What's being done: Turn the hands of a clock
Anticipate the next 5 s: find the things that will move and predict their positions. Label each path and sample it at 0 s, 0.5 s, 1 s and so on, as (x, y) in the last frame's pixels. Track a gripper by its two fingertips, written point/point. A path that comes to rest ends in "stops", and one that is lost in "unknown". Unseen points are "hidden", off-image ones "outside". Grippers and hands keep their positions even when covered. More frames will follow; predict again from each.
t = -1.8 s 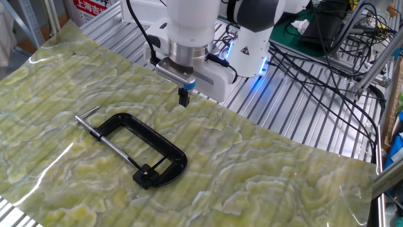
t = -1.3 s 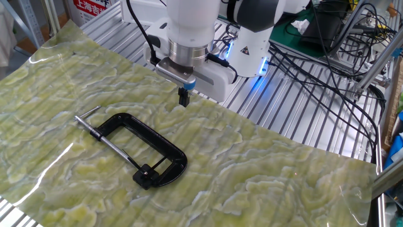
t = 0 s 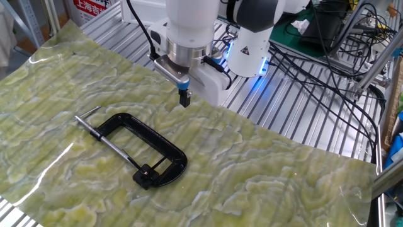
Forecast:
gripper: (184, 104)/(184, 104) (184, 105)/(184, 105) (184, 105)/(184, 105) (184, 105)/(184, 105) (183, 107)/(183, 107) (181, 113)/(181, 113) (174, 125)/(174, 125) stops

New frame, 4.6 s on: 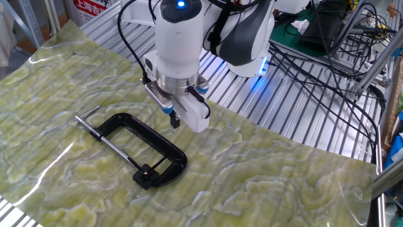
gripper: (174, 126)/(174, 126) (174, 127)/(174, 127) (171, 137)/(171, 137) (165, 146)/(165, 146) (161, 150)/(161, 150) (162, 153)/(162, 153) (162, 152)/(162, 152) (163, 154)/(163, 154) (163, 155)/(163, 155) stops

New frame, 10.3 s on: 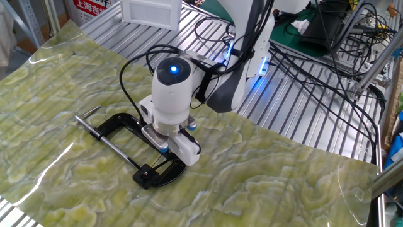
black clock minute hand: (158, 166) (158, 166) (160, 168) (161, 170) (162, 173) (162, 176) (162, 179) (161, 182) (159, 188) (155, 193) (149, 195)
gripper: (167, 157)/(167, 157) (167, 159)/(167, 159) (167, 162)/(167, 162) (169, 166)/(169, 166) (169, 170)/(169, 170) (168, 173)/(168, 173) (166, 177)/(166, 177) (166, 177)/(166, 177) (160, 185)/(160, 185) (157, 189)/(157, 189) (154, 193)/(154, 193)

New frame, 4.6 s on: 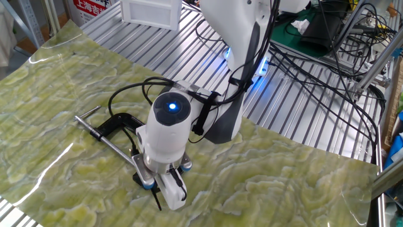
black clock minute hand: (154, 194) (148, 195) (141, 195) (137, 194) (133, 192) (131, 191) stops
gripper: (157, 189)/(157, 189) (153, 193)/(153, 193) (147, 195)/(147, 195) (142, 195)/(142, 195) (140, 195)/(140, 195) (138, 195)/(138, 195) (137, 194)/(137, 194) (137, 195)/(137, 195) (143, 196)/(143, 196) (147, 193)/(147, 193) (152, 182)/(152, 182)

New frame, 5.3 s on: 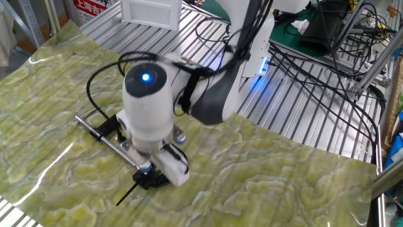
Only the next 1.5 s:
gripper: (157, 170)/(157, 170) (159, 155)/(159, 155) (160, 148)/(160, 148) (159, 145)/(159, 145)

